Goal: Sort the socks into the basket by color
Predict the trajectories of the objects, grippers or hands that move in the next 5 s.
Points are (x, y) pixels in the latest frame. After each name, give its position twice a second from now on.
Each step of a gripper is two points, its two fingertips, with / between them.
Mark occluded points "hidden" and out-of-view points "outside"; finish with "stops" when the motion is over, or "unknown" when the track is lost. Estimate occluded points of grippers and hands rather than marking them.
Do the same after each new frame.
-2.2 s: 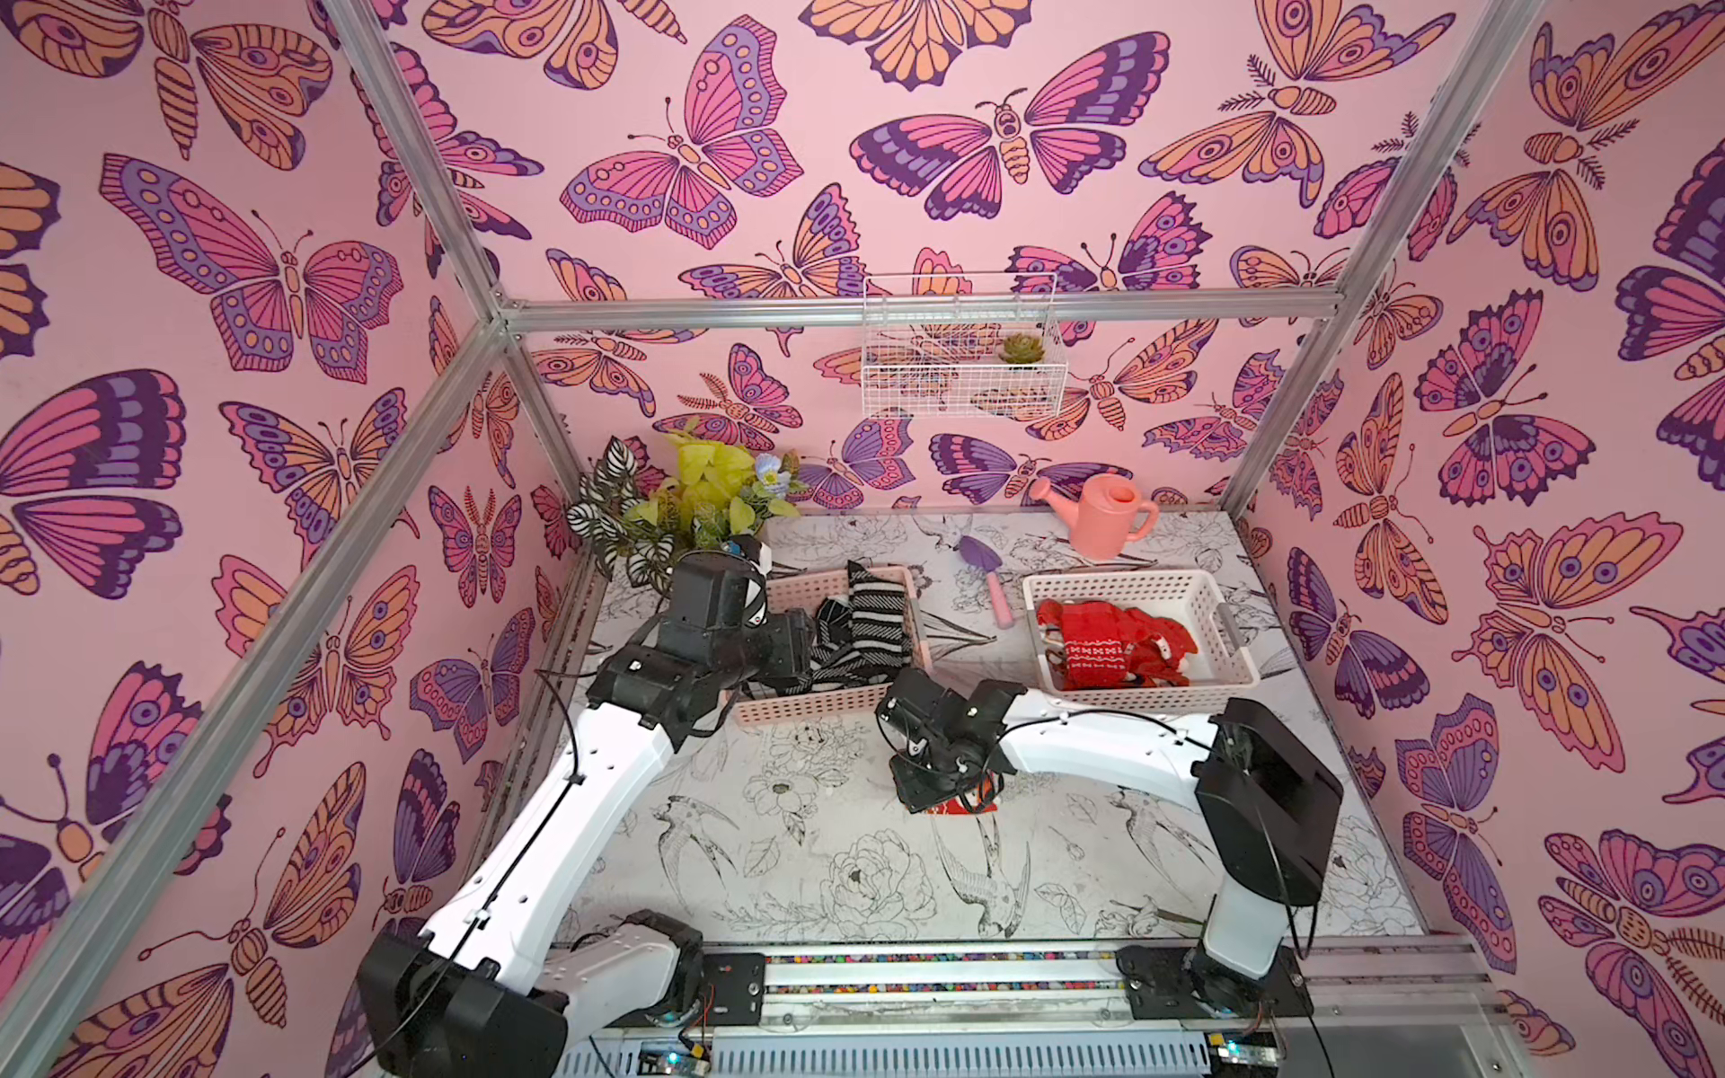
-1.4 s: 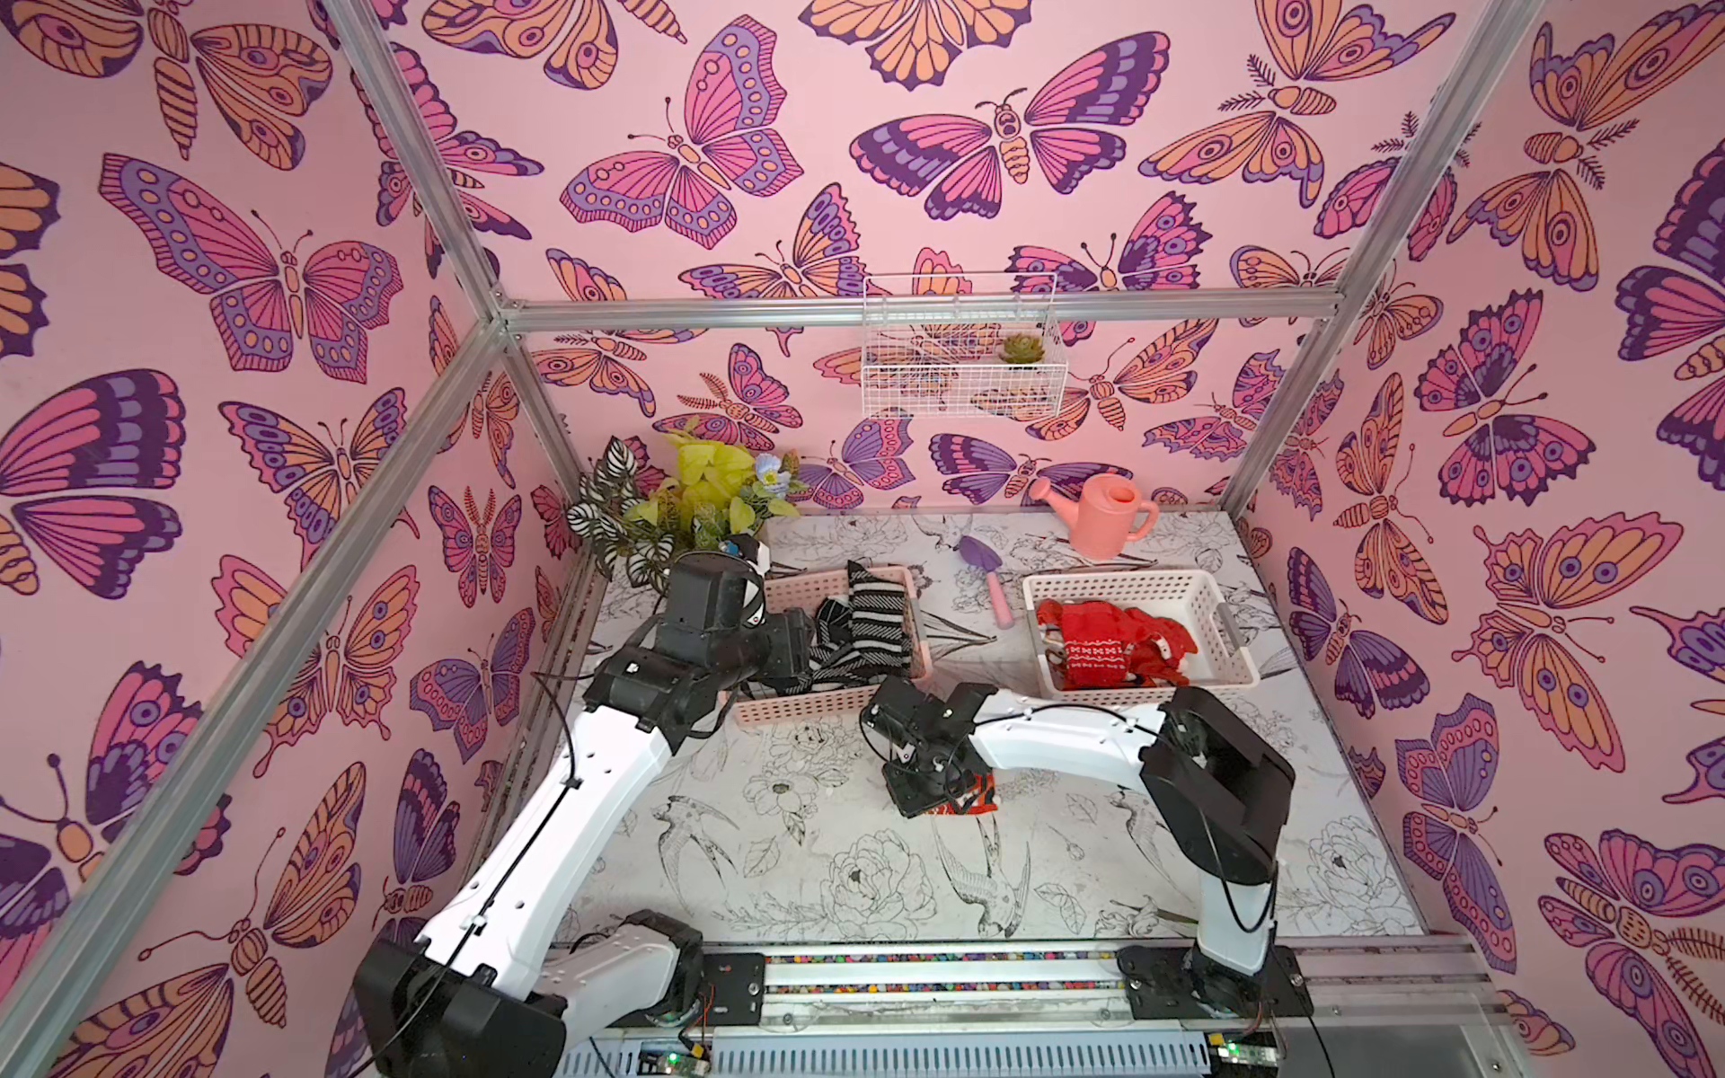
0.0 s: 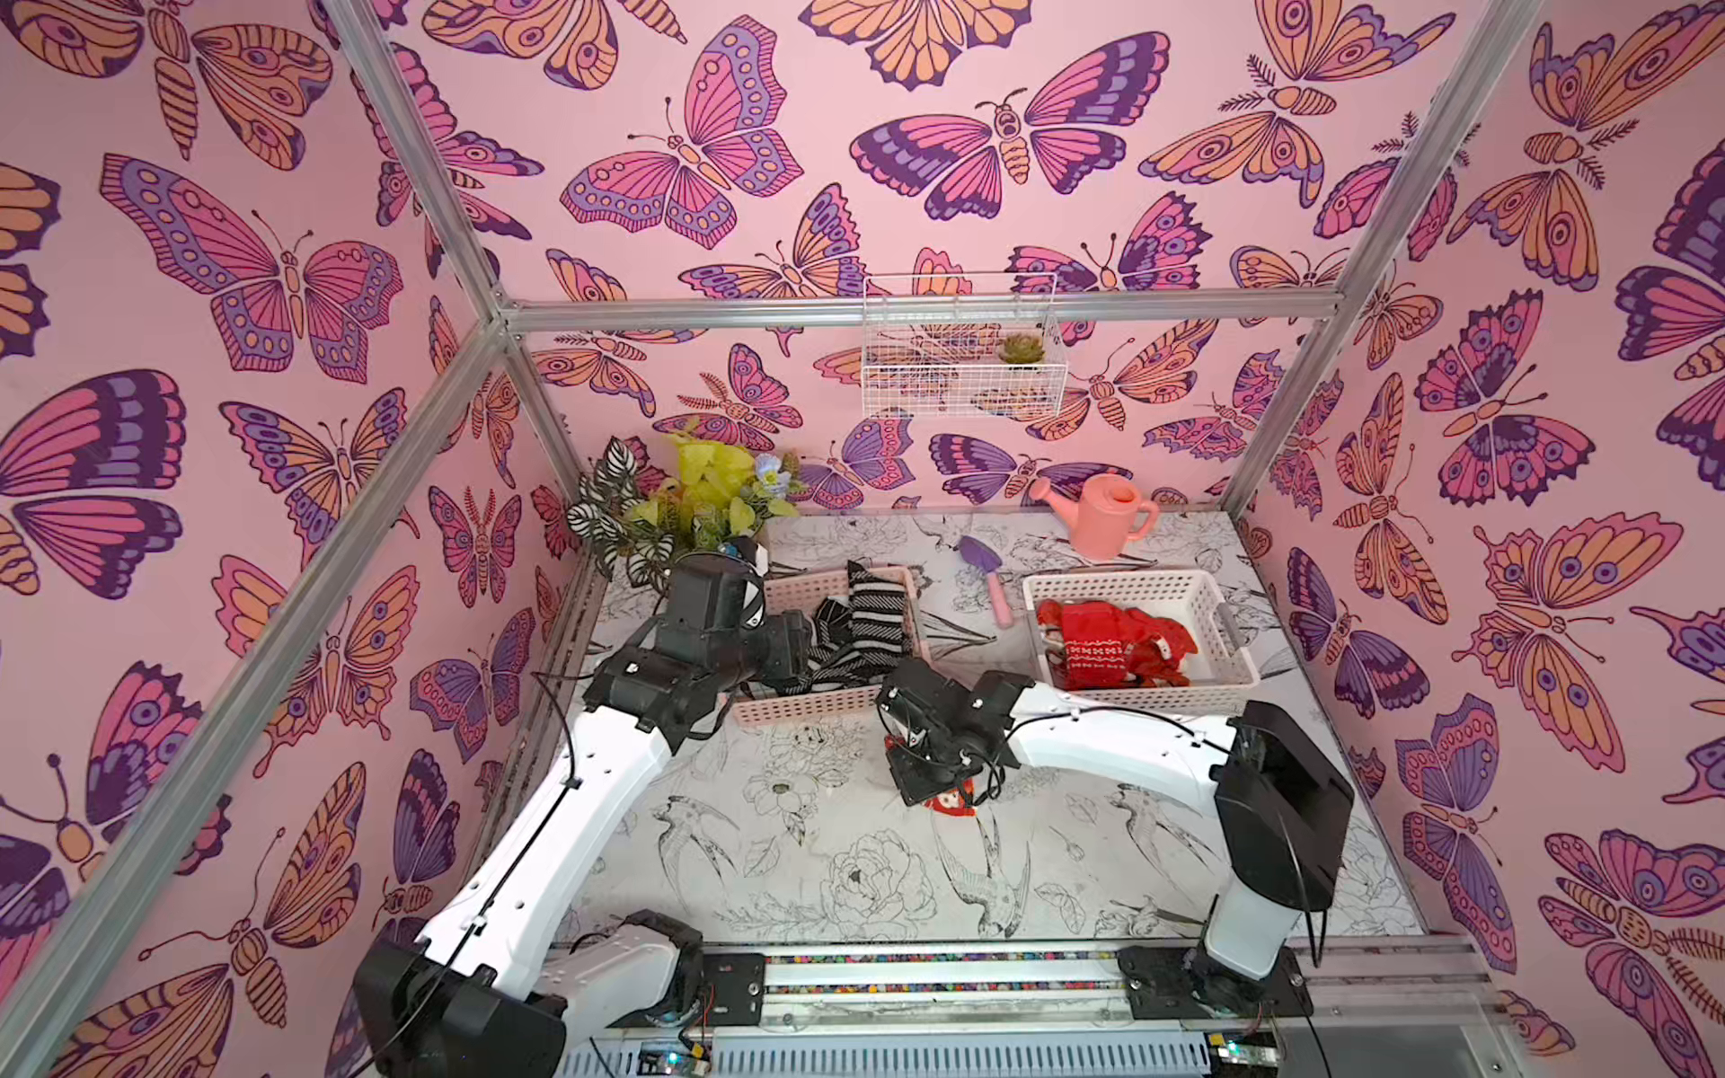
red patterned sock: (930, 776) (930, 763) (986, 727) (1042, 692) (1101, 658) (1154, 633) (1189, 620) (1180, 638) (1172, 649) stops
robot's right gripper: (908, 784)/(908, 784) (930, 762)/(930, 762) (971, 720)/(971, 720) (1040, 678)/(1040, 678) (1109, 655)/(1109, 655) (1161, 625)/(1161, 625) (1191, 610)/(1191, 610) (1185, 613)/(1185, 613) (1165, 622)/(1165, 622) (1153, 622)/(1153, 622) (1151, 618)/(1160, 621)

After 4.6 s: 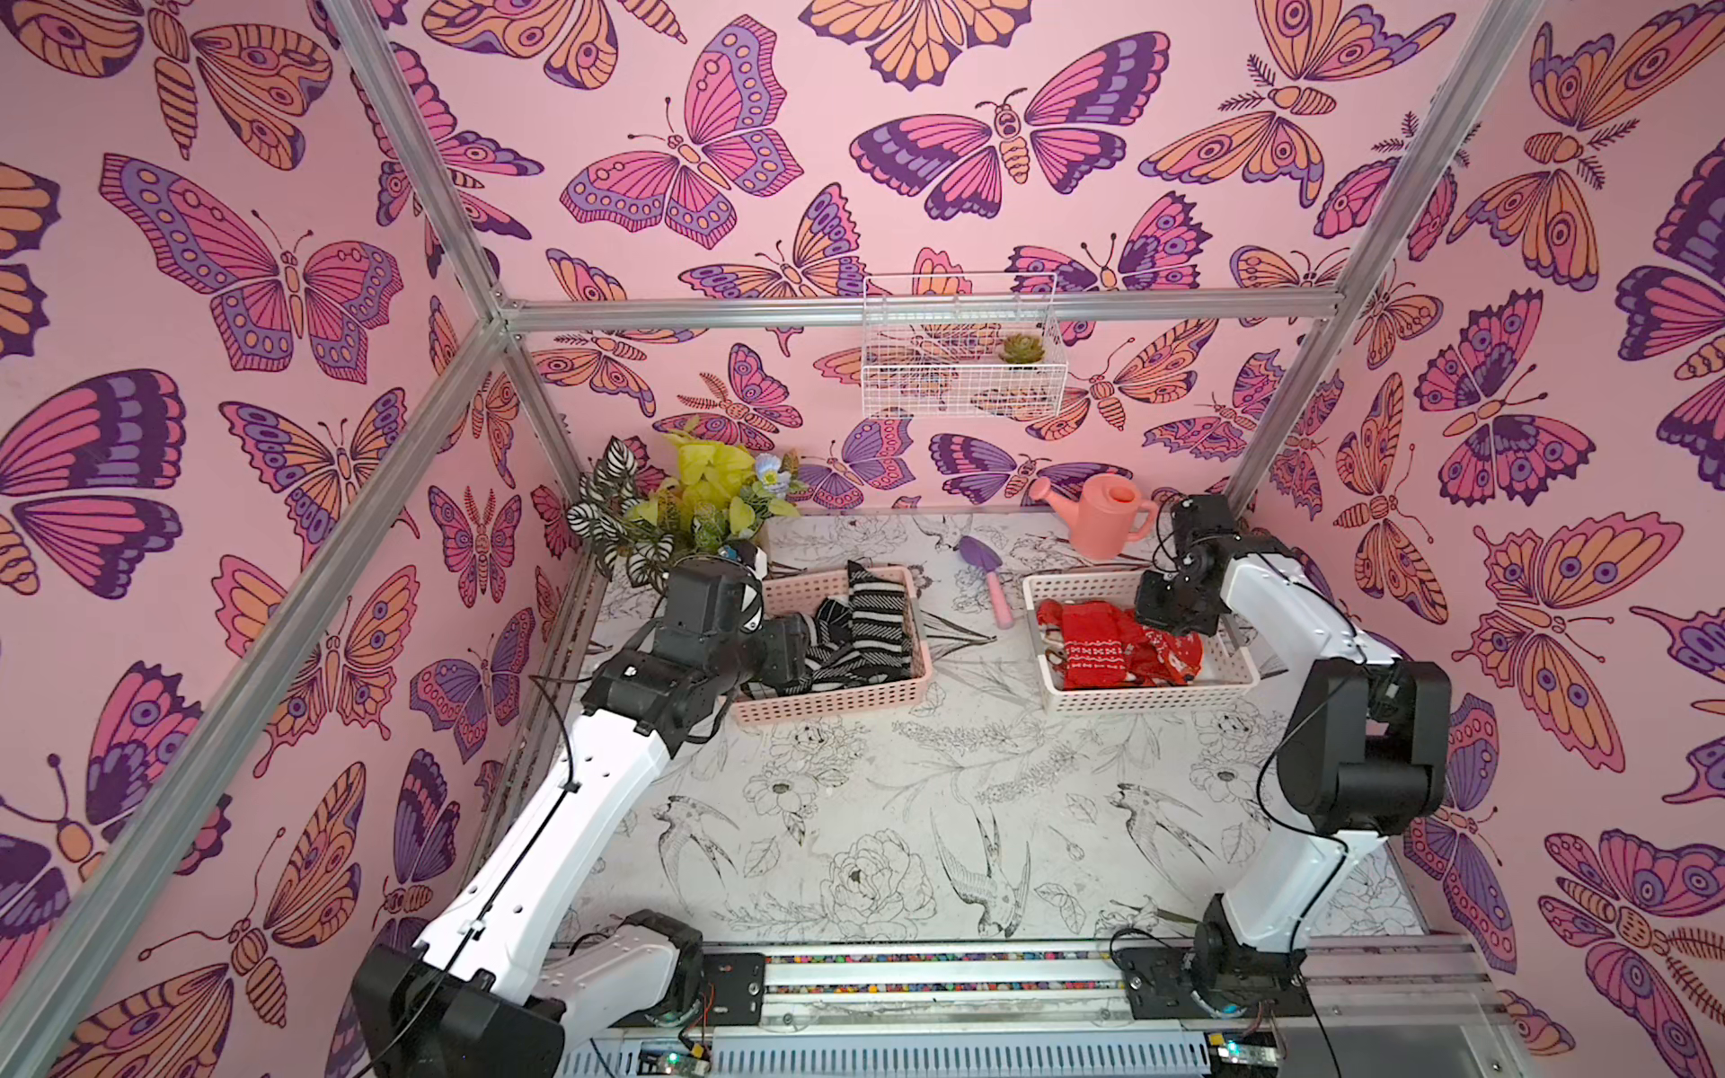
robot's left gripper: (759, 634)/(807, 633) (757, 634)/(806, 633) (752, 637)/(809, 636) (743, 645)/(811, 644) (727, 647)/(800, 644) (676, 648)/(754, 640) (623, 667)/(697, 650) (644, 668)/(713, 655) (651, 663)/(719, 652) stops
robot's right gripper: (1151, 621)/(1152, 622) (1151, 618)/(1163, 621) (1165, 601)/(1184, 607) (1167, 622)/(1195, 631) (1160, 632)/(1206, 648) (1151, 643)/(1215, 664) (1138, 653)/(1201, 670) (1130, 651)/(1196, 661) (1138, 647)/(1206, 654) (1136, 640)/(1203, 647) (1140, 656)/(1205, 666)

